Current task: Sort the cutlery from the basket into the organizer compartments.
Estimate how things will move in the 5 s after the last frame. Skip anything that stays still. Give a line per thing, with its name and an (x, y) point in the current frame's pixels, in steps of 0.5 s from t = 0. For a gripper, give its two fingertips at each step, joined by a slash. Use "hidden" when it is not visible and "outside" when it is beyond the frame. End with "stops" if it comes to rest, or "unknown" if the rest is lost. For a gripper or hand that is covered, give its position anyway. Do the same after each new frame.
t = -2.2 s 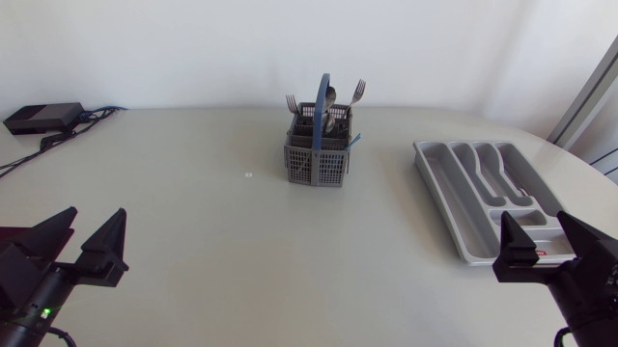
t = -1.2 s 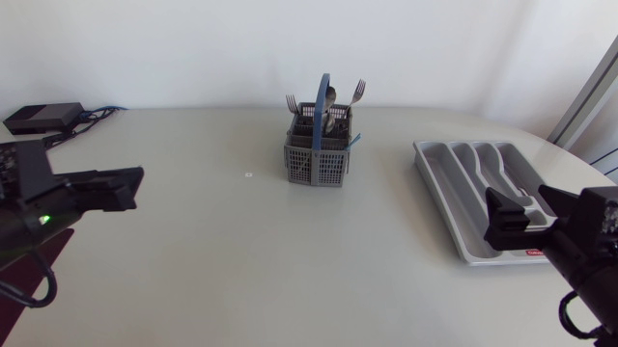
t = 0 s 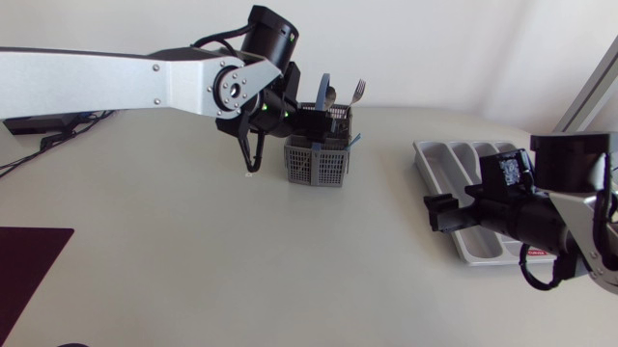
grey cutlery basket with blue handle: (318, 141) (318, 141) (319, 142) (316, 150) (290, 183) (279, 196) (279, 196) (279, 196) (278, 198) (285, 211) (295, 207)
metal table knife: (307, 161) (307, 161) (307, 162) (301, 170) (272, 201) (261, 213) (261, 213) (261, 214) (261, 215) (260, 226) (263, 217)
light blue plastic clip: (352, 143) (352, 143) (353, 143) (346, 153) (306, 204) (291, 224) (291, 224) (289, 225) (287, 227) (245, 245) (244, 232)
robot's left gripper: (287, 133)/(322, 138) (307, 122)/(328, 125) (317, 122)/(324, 122) (307, 131)/(313, 133) (247, 184)/(258, 188) (182, 185)/(213, 202) (200, 232)/(209, 239) (227, 232)/(230, 236) (225, 226)/(228, 229) (220, 216)/(224, 219) (236, 206)/(239, 208)
robot's right gripper: (421, 201)/(465, 191) (402, 200)/(441, 190) (395, 201)/(434, 189) (394, 199)/(433, 186) (387, 201)/(427, 187) (381, 177)/(413, 170) (372, 165)/(375, 166) (346, 164)/(346, 164) (325, 169)/(325, 169) (339, 202)/(339, 202) (354, 217)/(354, 217)

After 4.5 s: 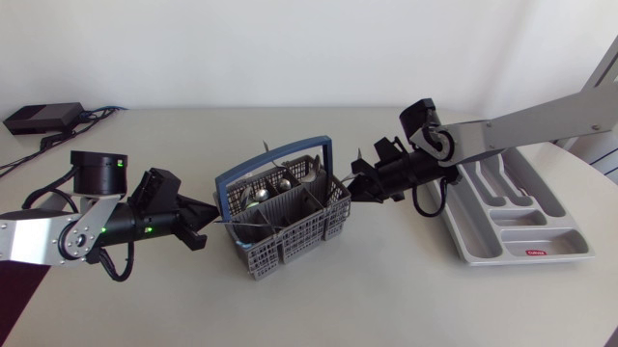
grey cutlery basket with blue handle: (285, 211) (295, 207) (303, 204) (303, 204) (303, 204) (302, 204) (297, 201) stops
metal table knife: (260, 226) (263, 217) (266, 210) (266, 210) (266, 210) (265, 209) (260, 204) stops
light blue plastic clip: (245, 245) (244, 232) (243, 222) (243, 222) (243, 222) (242, 220) (235, 212) stops
robot's left gripper: (220, 216)/(224, 219) (236, 206)/(239, 208) (246, 186)/(250, 188) (211, 182)/(222, 189) (202, 199)/(218, 211) (205, 216)/(221, 235) (208, 220)/(224, 243) (208, 220)/(224, 243) (208, 224)/(224, 248) stops
robot's right gripper: (339, 202)/(339, 202) (354, 217)/(354, 217) (385, 212)/(387, 212) (404, 198)/(425, 187) (338, 226)/(364, 199) (286, 230)/(307, 201) (268, 226)/(288, 196) (258, 215)/(278, 184) (252, 214)/(269, 188) (253, 210)/(263, 194) (261, 201)/(263, 198)

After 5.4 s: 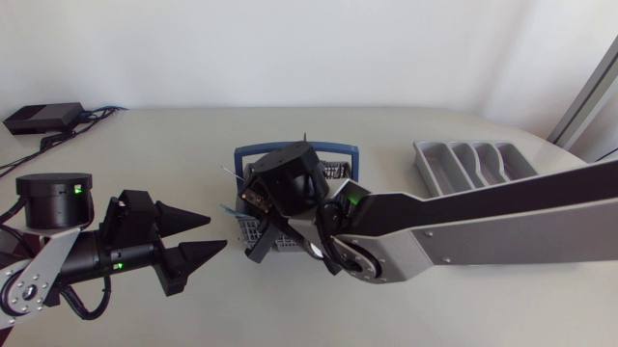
metal table knife: (265, 194) (272, 160) (311, 120) (409, 92) (494, 109) (547, 138) (566, 142) (558, 155) (549, 166) (539, 171) (530, 176)
robot's left gripper: (212, 226)/(229, 252) (217, 228)/(233, 255) (226, 229)/(242, 258) (229, 218)/(247, 246) (229, 213)/(247, 242) (229, 213)/(247, 241) (226, 214)/(245, 242) (227, 216)/(247, 244) (227, 217)/(247, 245) (225, 215)/(244, 244) (223, 212)/(243, 242)
robot's right gripper: (265, 195)/(266, 195) (265, 154)/(266, 153) (299, 124)/(299, 124) (406, 92)/(407, 92) (514, 97)/(514, 97) (546, 135)/(546, 135) (569, 137)/(569, 137) (571, 152)/(571, 152) (545, 156)/(545, 156) (530, 164)/(531, 164) (517, 170)/(524, 170)

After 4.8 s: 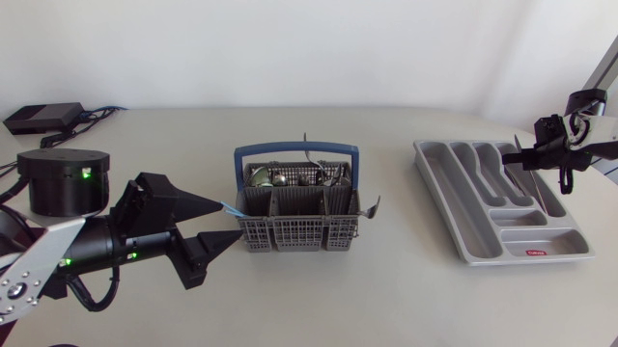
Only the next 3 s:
robot's left gripper: (224, 213)/(244, 243) (221, 210)/(242, 240) (213, 202)/(236, 232) (214, 195)/(235, 222) (223, 203)/(240, 227) (235, 217)/(240, 224) (243, 217)/(247, 223)
robot's right gripper: (523, 167)/(525, 167) (515, 171)/(530, 170) (503, 156)/(530, 152) (456, 159)/(487, 148) (436, 166)/(467, 153) (429, 167)/(459, 154) (427, 174)/(456, 161)

